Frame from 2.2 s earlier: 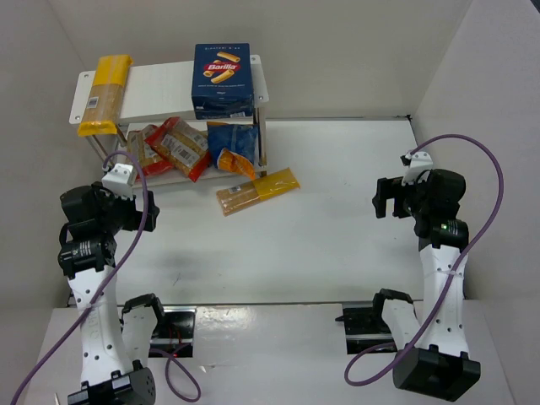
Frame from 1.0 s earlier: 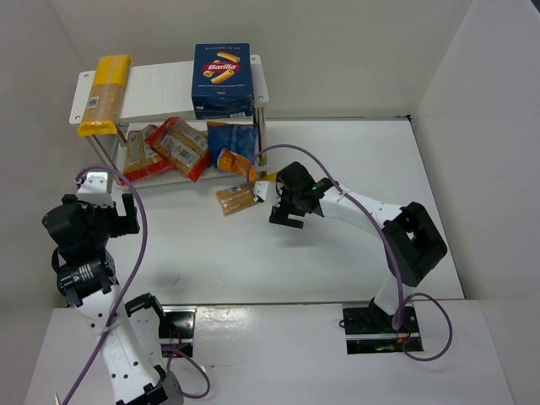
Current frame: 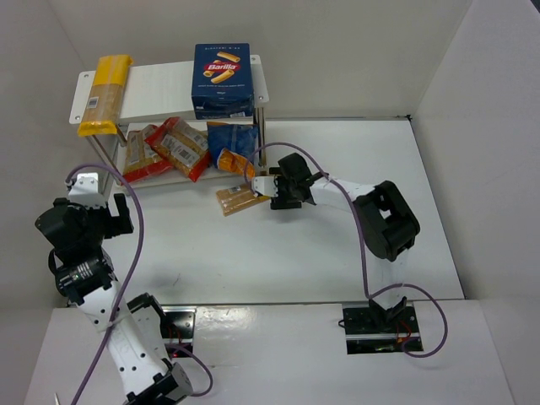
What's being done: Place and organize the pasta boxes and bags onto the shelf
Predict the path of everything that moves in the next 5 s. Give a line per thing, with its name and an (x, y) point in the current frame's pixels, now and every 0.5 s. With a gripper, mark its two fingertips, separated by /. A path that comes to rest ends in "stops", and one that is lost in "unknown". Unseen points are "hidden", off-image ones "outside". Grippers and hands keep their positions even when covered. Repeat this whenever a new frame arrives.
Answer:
yellow spaghetti bag: (258, 192) (258, 192) (258, 193) (255, 206) (261, 222) (264, 227) (264, 227) (264, 227) (264, 227) (262, 227) (254, 226)
robot's right gripper: (289, 199)/(289, 176) (285, 194)/(283, 179) (283, 189)/(283, 185) (280, 215)/(279, 211) (289, 233)/(288, 230) (288, 247)/(282, 222) (272, 250)/(268, 224) (273, 236)/(272, 211) (274, 240)/(272, 215) (273, 240)/(271, 217) (263, 233)/(262, 224)

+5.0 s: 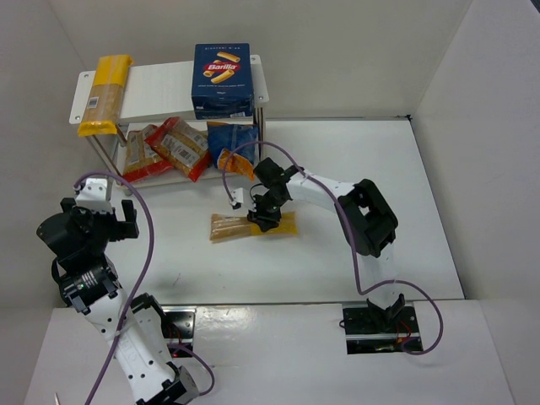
yellow spaghetti bag: (254, 226) (256, 238) (255, 227) (245, 217) (246, 215) (248, 215) (250, 214) (251, 214) (248, 217) (246, 220) (245, 221)
robot's left gripper: (98, 208)/(135, 209) (107, 206)/(142, 210) (140, 205)/(168, 219) (167, 204)/(184, 230) (197, 187)/(206, 217) (224, 188)/(229, 220) (229, 204)/(232, 233) (237, 199)/(241, 227) (240, 205)/(241, 232) (239, 205)/(239, 230) (237, 210)/(236, 221)
robot's right gripper: (263, 232)/(262, 223) (267, 244)/(265, 236) (265, 233)/(263, 227) (255, 224)/(253, 219) (254, 224)/(253, 219) (259, 221)/(259, 217) (261, 220)/(261, 216) (261, 220)/(261, 216) (258, 223)/(258, 219) (256, 227)/(255, 222) (255, 229)/(254, 222)

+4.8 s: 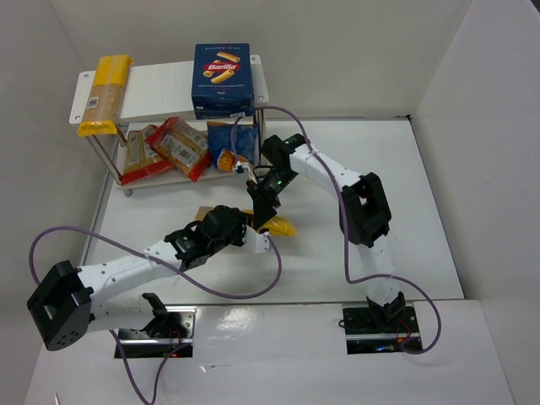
yellow spaghetti bag: (245, 221) (243, 222) (236, 220) (221, 207) (188, 171) (170, 137) (165, 102) (167, 84) (155, 70) (150, 65) (149, 74)
robot's left gripper: (237, 209)/(237, 221) (235, 212)/(236, 223) (223, 215)/(225, 223) (209, 202)/(213, 210) (172, 177)/(180, 183) (152, 147)/(163, 152) (147, 121)/(157, 126) (149, 105)/(159, 110) (136, 83)/(146, 88) (131, 88)/(141, 93) (130, 89)/(140, 94)
robot's right gripper: (254, 228)/(254, 223) (254, 229)/(253, 222) (275, 197)/(278, 188) (318, 169)/(325, 158) (318, 171)/(327, 161) (314, 183)/(323, 172) (314, 193)/(323, 182) (315, 196)/(325, 184) (318, 201)/(327, 188) stops

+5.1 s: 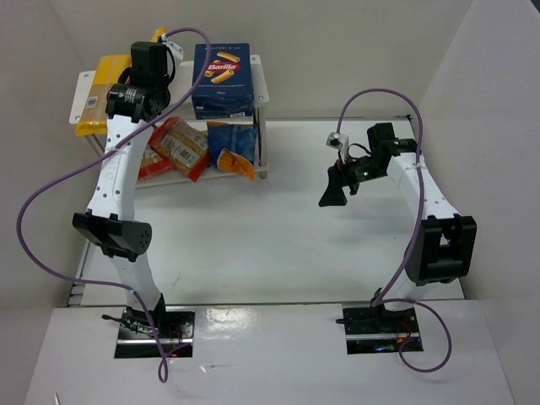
yellow spaghetti bag: (149, 75) (151, 80) (154, 88) (154, 95) (154, 99) stops
robot's left gripper: (130, 89)/(140, 94) (132, 92)/(142, 96) (125, 81)/(148, 92) (120, 73)/(155, 88) (138, 76)/(172, 91) (146, 92)/(180, 109) (119, 166)/(156, 177) (100, 217)/(140, 217) (90, 220)/(131, 217) stops
robot's right gripper: (319, 204)/(327, 189) (319, 204)/(327, 189) (319, 204)/(327, 189) (319, 205)/(327, 190) (320, 205)/(328, 190) (320, 205)/(328, 190) (321, 206)/(330, 190) (340, 204)/(359, 188) (362, 205)/(390, 194) (364, 205)/(393, 194) (365, 205)/(395, 193)

